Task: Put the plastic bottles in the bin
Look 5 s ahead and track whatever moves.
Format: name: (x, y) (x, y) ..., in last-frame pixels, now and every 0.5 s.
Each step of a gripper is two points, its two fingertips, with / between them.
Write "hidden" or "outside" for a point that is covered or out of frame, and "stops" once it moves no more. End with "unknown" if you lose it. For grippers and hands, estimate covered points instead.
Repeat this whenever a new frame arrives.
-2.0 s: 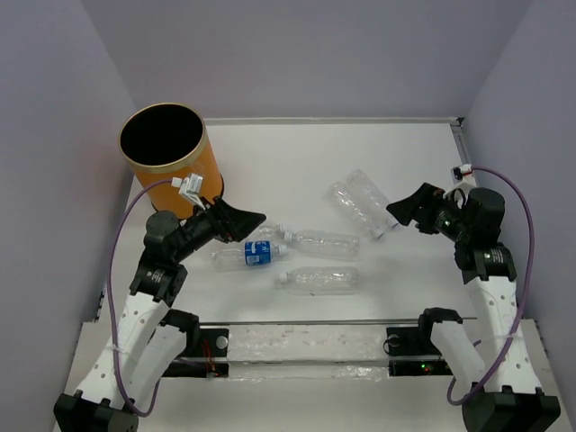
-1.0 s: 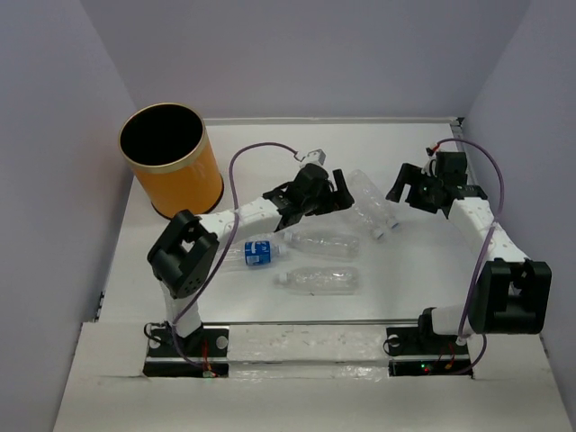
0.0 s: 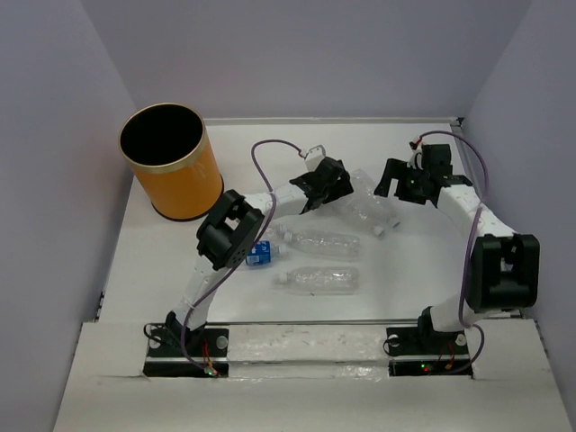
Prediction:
clear plastic bottle: (355, 209) (348, 207) (306, 183) (202, 126) (144, 123) hidden hidden (183, 149) hidden hidden (183, 149)
clear plastic bottle: (373, 198) (372, 197) (368, 194) (362, 184) (353, 176) (318, 185) (300, 189) (294, 189) (291, 192) (271, 181) (164, 101)
robot's left gripper: (325, 197)/(349, 188) (324, 193)/(343, 184) (311, 158)/(330, 149) (162, 91)/(181, 72) (85, 119)/(106, 96) (118, 115)/(148, 91) (258, 189)/(279, 185) (287, 191)/(305, 189) (275, 178)/(292, 173) (255, 153)/(272, 148) (108, 85)/(128, 65)
robot's right gripper: (375, 192)/(400, 197) (367, 199)/(390, 202) (366, 202)/(382, 203) (362, 191)/(379, 190) (350, 184)/(367, 182) (319, 198)/(334, 189) (301, 202)/(313, 192) (295, 201)/(307, 192) (291, 214)/(302, 205) (294, 218)/(307, 204) (310, 243)/(325, 230)

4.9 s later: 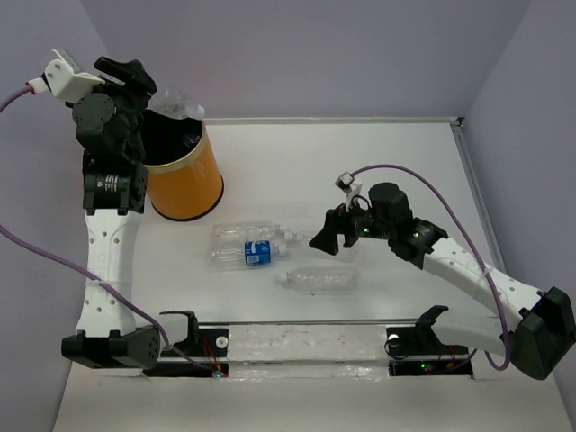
clear plastic bottle: (164, 101) hidden (163, 147) hidden hidden hidden hidden hidden hidden hidden hidden
clear plastic bottle: (322, 243) (322, 243) (322, 241) (321, 239) (321, 239) (325, 237) (327, 218) (321, 192) (317, 196) (295, 184) (197, 129)
robot's left gripper: (118, 81)/(137, 62) (107, 126)/(133, 102) (133, 119)/(162, 99) (214, 162)/(240, 157) (217, 175)/(242, 175) (220, 183)/(244, 183) (226, 185)/(248, 185) (279, 201)/(296, 200) (302, 185)/(320, 180) (308, 178)/(319, 175) (149, 95)/(162, 83)
robot's right gripper: (308, 243)/(323, 230) (321, 245)/(345, 234) (328, 245)/(353, 232) (331, 242)/(353, 222) (318, 249)/(335, 228) (328, 255)/(343, 236) (336, 236)/(348, 223) (329, 213)/(343, 202) (321, 221)/(334, 211) (319, 231)/(338, 214) (312, 256)/(330, 240)

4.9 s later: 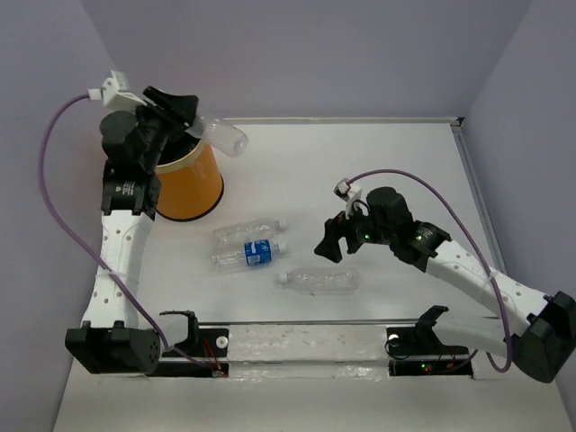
clear plastic bottle: (212, 131) (137, 121) hidden hidden (175, 149) stops
clear plastic bottle: (320, 280) (320, 280) (318, 284) (320, 279) (321, 275) (302, 242) (310, 244) (303, 225) (195, 135) hidden hidden
robot's left gripper: (186, 107)/(198, 98) (100, 111)/(113, 94) (110, 137)/(131, 112) (163, 128)/(190, 109) (216, 176)/(238, 172) (262, 224)/(276, 220) (293, 228)/(312, 224) (291, 209)/(309, 206) (157, 111)/(177, 95) (113, 113)/(130, 95) (140, 122)/(167, 99)
robot's right gripper: (314, 250)/(331, 233) (312, 269)/(333, 252) (311, 281)/(331, 260) (315, 300)/(332, 280) (314, 288)/(328, 274) (295, 258)/(309, 245) (296, 261)/(309, 249) (300, 264)/(319, 244) (308, 274)/(324, 255) (295, 273)/(306, 257) (257, 257)/(270, 230)

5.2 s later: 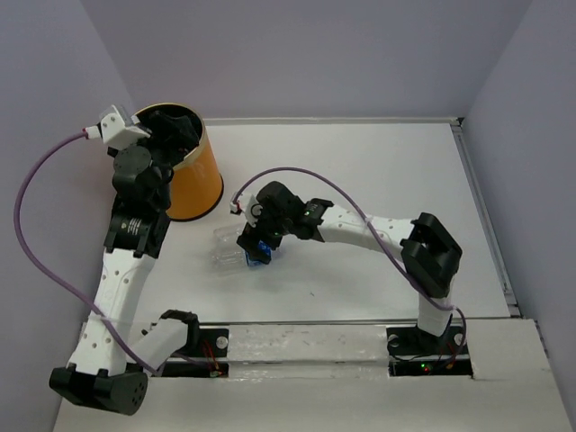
plastic bottle with blue label: (248, 255) (246, 260) (241, 269) (243, 269) (257, 252) (259, 226) (250, 202) (172, 127) (149, 116) (172, 143) (178, 144)
robot's left gripper: (157, 137)/(186, 118) (183, 180)/(211, 168) (186, 190)/(212, 180) (193, 204)/(220, 194) (212, 209)/(237, 203) (236, 210)/(255, 204) (231, 184)/(245, 178) (122, 100)/(139, 83) (103, 102)/(120, 84) (122, 122)/(149, 99) (166, 145)/(194, 131)
robot's right gripper: (250, 258)/(260, 231) (253, 273)/(262, 247) (257, 293)/(263, 275) (258, 299)/(266, 282) (272, 275)/(283, 257) (267, 261)/(280, 243) (268, 267)/(288, 240) (279, 242)/(298, 217) (256, 230)/(268, 204) (263, 244)/(271, 219) (269, 247)/(275, 231)

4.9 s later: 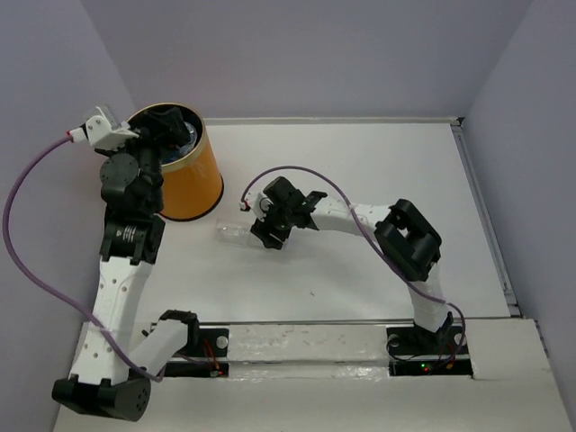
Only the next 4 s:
clear plastic bottle: (251, 235) (255, 210) (257, 211) (215, 149) (141, 99) (141, 125) (143, 133) stops
robot's left gripper: (147, 126)/(176, 108) (216, 212)/(239, 201) (242, 203)/(261, 193) (196, 137)/(212, 126) (83, 73)/(100, 49) (117, 127)/(139, 107) (117, 132)/(143, 108) (103, 123)/(130, 97) (124, 166)/(160, 162)
robot's right gripper: (266, 246)/(272, 230) (272, 234)/(282, 218) (269, 236)/(278, 222) (278, 239)/(293, 216) (296, 253)/(311, 232) (298, 256)/(313, 235) (298, 255)/(314, 235) (307, 239)/(325, 217) (402, 204)/(427, 190)

